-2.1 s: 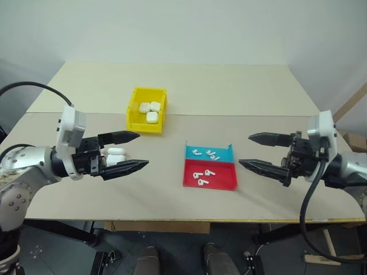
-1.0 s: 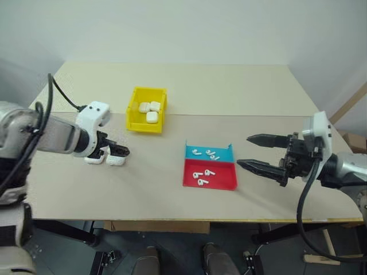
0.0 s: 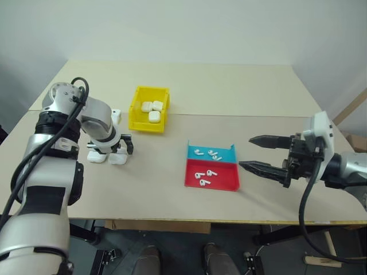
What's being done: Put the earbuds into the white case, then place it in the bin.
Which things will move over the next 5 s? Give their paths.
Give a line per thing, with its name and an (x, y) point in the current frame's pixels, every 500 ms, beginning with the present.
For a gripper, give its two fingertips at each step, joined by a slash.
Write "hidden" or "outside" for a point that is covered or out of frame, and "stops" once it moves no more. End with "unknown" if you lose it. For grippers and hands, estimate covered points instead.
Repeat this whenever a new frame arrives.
white earbud case: (116, 156) (117, 156) (119, 153) (119, 139) (136, 136) (153, 133) (158, 150) (160, 160) (162, 171) (162, 170) (161, 166)
left gripper: (107, 151)/(131, 154) (110, 156)/(132, 158) (111, 154)/(133, 155) (111, 140)/(130, 144) (132, 133)/(146, 149) (153, 127)/(163, 153) (159, 140)/(167, 170) (162, 149)/(168, 181) (164, 158)/(169, 191) (165, 157)/(169, 190) (164, 154)/(168, 186)
right gripper: (248, 140)/(239, 163) (249, 140)/(238, 163) (249, 143)/(238, 166) (248, 144)/(236, 167) (241, 139)/(230, 163) (234, 135)/(224, 159) (223, 146)/(217, 168) (216, 156)/(213, 172) (209, 167)/(208, 176) (208, 171)/(207, 177) (208, 166)/(207, 168)

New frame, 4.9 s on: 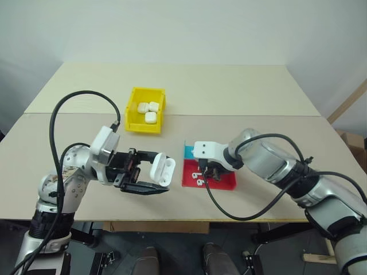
white earbud case: (163, 170) (155, 154) (163, 146) (172, 140) (180, 133) (178, 133) (176, 133) (171, 135) (170, 136) stops
white earbud: hidden (213, 137) (204, 128) (193, 124) (182, 120) (181, 123) (180, 127) (177, 130) (175, 131) stops
left gripper: (165, 157)/(170, 190) (159, 144)/(163, 174) (166, 137)/(172, 165) (174, 132)/(181, 159) (182, 128)/(190, 153) (180, 128)/(188, 153) (178, 127)/(186, 153) (174, 129)/(181, 154) (173, 130)/(181, 155) stops
right gripper: (208, 172)/(207, 175) (209, 138)/(208, 140) (201, 127)/(199, 131) (191, 122)/(188, 127) (181, 116)/(177, 123) (193, 113)/(187, 125) (208, 109)/(201, 127) (214, 125)/(212, 139) (207, 143)/(208, 154) (206, 149)/(207, 156) (205, 149)/(206, 154)

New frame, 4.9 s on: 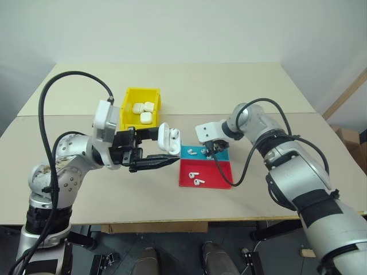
white earbud case: (169, 139) (168, 138) (171, 132) (178, 130) (183, 134) (185, 138) (186, 138) (186, 134) (186, 132) (188, 135) (191, 138)
white earbud: (174, 133) (173, 133) (176, 127) (184, 125) (189, 130) (189, 133) (190, 132) (191, 129) (192, 125) (194, 129) (197, 133)
white earbud: (210, 153) (206, 149) (215, 122) (207, 109) (194, 121) (193, 132) (189, 136) (190, 139) (190, 138) (193, 141) (195, 144)
left gripper: (171, 133)/(180, 158) (171, 131)/(179, 156) (174, 126)/(182, 151) (180, 125)/(189, 150) (185, 129)/(193, 154) (187, 132)/(195, 158) (188, 132)/(196, 158) (188, 130)/(196, 154) (188, 127)/(196, 151) (190, 129)/(197, 154) (192, 132)/(198, 157)
right gripper: (205, 150)/(206, 155) (203, 147)/(204, 151) (214, 120)/(212, 125) (207, 107)/(202, 115) (194, 118)/(189, 126) (194, 128)/(188, 138) (190, 133)/(184, 143) (188, 132)/(183, 148) (202, 131)/(197, 158) (190, 121)/(187, 136) (177, 112)/(177, 115)

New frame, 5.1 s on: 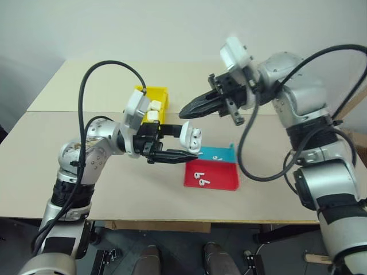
white earbud case: (191, 137) (189, 135) (190, 137) (190, 136) (190, 137) (192, 139) (181, 132) (171, 113) (160, 105) (152, 112) (144, 120)
left gripper: (192, 131)/(198, 157) (190, 128)/(197, 153) (191, 131)/(197, 155) (190, 130)/(197, 154) (190, 130)/(197, 155) (191, 131)/(198, 155) (181, 124)/(187, 147) (170, 108)/(181, 124) (155, 101)/(169, 116) (146, 106)/(161, 125) (137, 112)/(152, 134)
right gripper: (179, 114)/(179, 117) (188, 116)/(188, 119) (172, 116)/(171, 119) (184, 118)/(183, 121) (173, 112)/(173, 115) (182, 121)/(182, 125) (229, 106)/(229, 109) (240, 137)/(240, 139) (241, 138)/(240, 141) (242, 143)/(242, 145) (244, 147)/(244, 148)

